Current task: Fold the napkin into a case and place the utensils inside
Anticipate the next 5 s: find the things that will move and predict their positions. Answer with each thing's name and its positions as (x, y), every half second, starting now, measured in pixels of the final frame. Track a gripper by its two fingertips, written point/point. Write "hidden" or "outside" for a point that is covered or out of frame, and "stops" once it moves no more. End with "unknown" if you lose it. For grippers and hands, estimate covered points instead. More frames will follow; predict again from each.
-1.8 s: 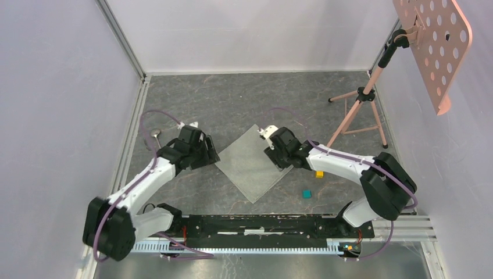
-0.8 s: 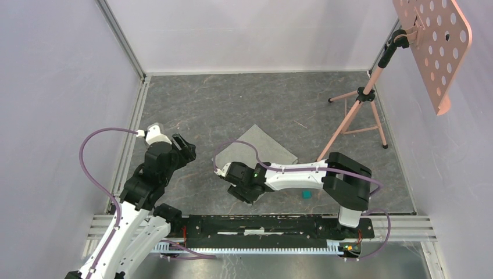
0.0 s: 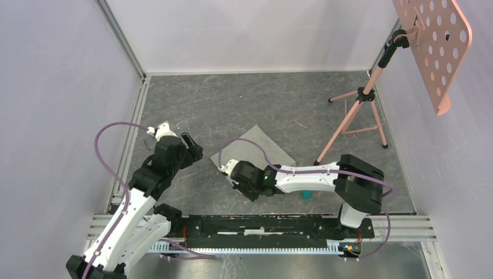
grey cloth napkin: (253, 162) (253, 159) (253, 157) (252, 158) (241, 167) (243, 168) (243, 166) stops
robot's left gripper: (186, 155)/(201, 148) (209, 177)/(221, 163) (222, 171)/(229, 160) (220, 162)/(220, 162) (205, 171)/(205, 171) (214, 159)/(214, 159) (223, 154)/(223, 154) (222, 155)/(222, 155) (224, 153)/(224, 153) (223, 152)/(237, 145) (213, 150)/(216, 147)
robot's right gripper: (248, 193)/(248, 193) (251, 184)/(251, 184) (253, 180)/(253, 180) (253, 182)/(253, 182) (241, 200)/(241, 200) (250, 192)/(250, 192) (253, 188)/(253, 188) (260, 182)/(264, 178) (252, 179)/(255, 176) (250, 182)/(251, 181) (249, 177)/(252, 174)

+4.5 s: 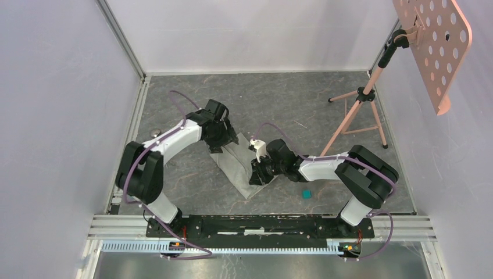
robot's left gripper: (223, 151)/(237, 143) (214, 150)/(217, 148) (219, 152)/(220, 151) (220, 148)/(222, 147) (222, 150)/(225, 147) (226, 150)/(228, 148) (222, 150)/(229, 143) (225, 157)/(231, 152) (214, 151)/(225, 142) (214, 165)/(228, 156) (231, 142)/(245, 133)
robot's right gripper: (250, 182)/(251, 180) (248, 176)/(251, 173) (245, 183)/(247, 181) (242, 184)/(244, 181) (248, 190)/(250, 187) (247, 185)/(249, 182) (249, 185)/(252, 182) (255, 184)/(258, 181) (241, 182)/(251, 169) (267, 156)/(278, 149) (265, 168)/(271, 165)

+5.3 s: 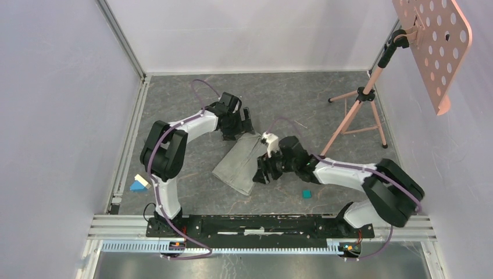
grey cloth napkin: (243, 164) (245, 164) (247, 164) (248, 164) (248, 163) (247, 163) (246, 163) (247, 163) (248, 164) (254, 168) (256, 165)
robot's left gripper: (235, 138)/(253, 133) (232, 159)/(251, 161) (247, 184)/(261, 191) (246, 181)/(257, 188) (251, 183)/(254, 184) (251, 182)/(251, 182) (251, 180)/(251, 180) (251, 179)/(251, 179) (251, 182)/(251, 182) (263, 187)/(275, 192) (255, 148)/(259, 147)
robot's right gripper: (254, 179)/(262, 172) (281, 161)/(294, 155) (286, 161)/(300, 157) (286, 165)/(299, 161) (285, 166)/(298, 162) (277, 160)/(288, 164) (264, 155)/(274, 161) (261, 158)/(268, 164) (266, 158)/(268, 160) (275, 161)/(275, 161) (275, 154)/(275, 154)

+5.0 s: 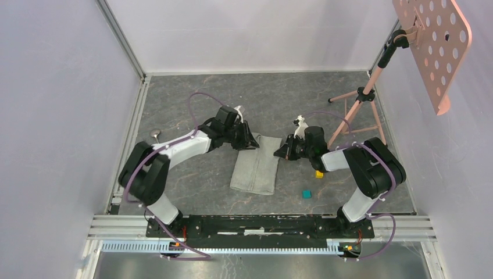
grey cloth napkin: (257, 165) (255, 165) (254, 166) (252, 164) (251, 161) stops
robot's left gripper: (256, 147)/(259, 146) (258, 148)/(258, 147) (258, 147)/(258, 147) (244, 144)/(251, 140) (237, 153)/(239, 152) (240, 152)/(240, 152) (240, 152)/(240, 152) (240, 152)/(240, 152) (229, 155)/(238, 151) (233, 163)/(246, 160) (241, 162)/(243, 161)
robot's right gripper: (275, 154)/(275, 154) (274, 150)/(274, 150) (257, 145)/(257, 145) (256, 145)/(256, 145) (251, 144)/(251, 144) (244, 147)/(244, 147) (244, 146)/(244, 146) (242, 147)/(242, 147) (242, 146)/(242, 146) (242, 146)/(242, 146) (236, 145)/(247, 144)

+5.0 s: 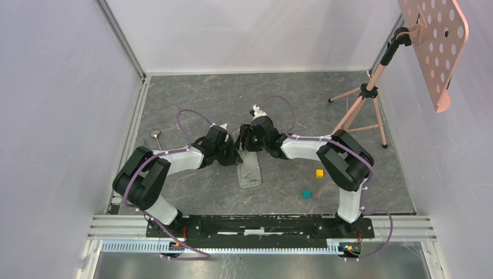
grey cloth napkin: (249, 160) (254, 166) (256, 166) stops
robot's left gripper: (240, 162)/(242, 161) (249, 169)/(249, 168) (250, 169)/(251, 169) (251, 169)/(251, 169) (251, 169)/(251, 169) (251, 169)/(252, 169) (245, 170)/(253, 165) (223, 148)/(230, 144) (235, 147)/(239, 146) stops
robot's right gripper: (235, 145)/(246, 145) (244, 145)/(257, 142) (245, 146)/(252, 144) (244, 144)/(252, 143) (245, 142)/(248, 142) (240, 143)/(249, 141) (244, 141)/(244, 141) stops

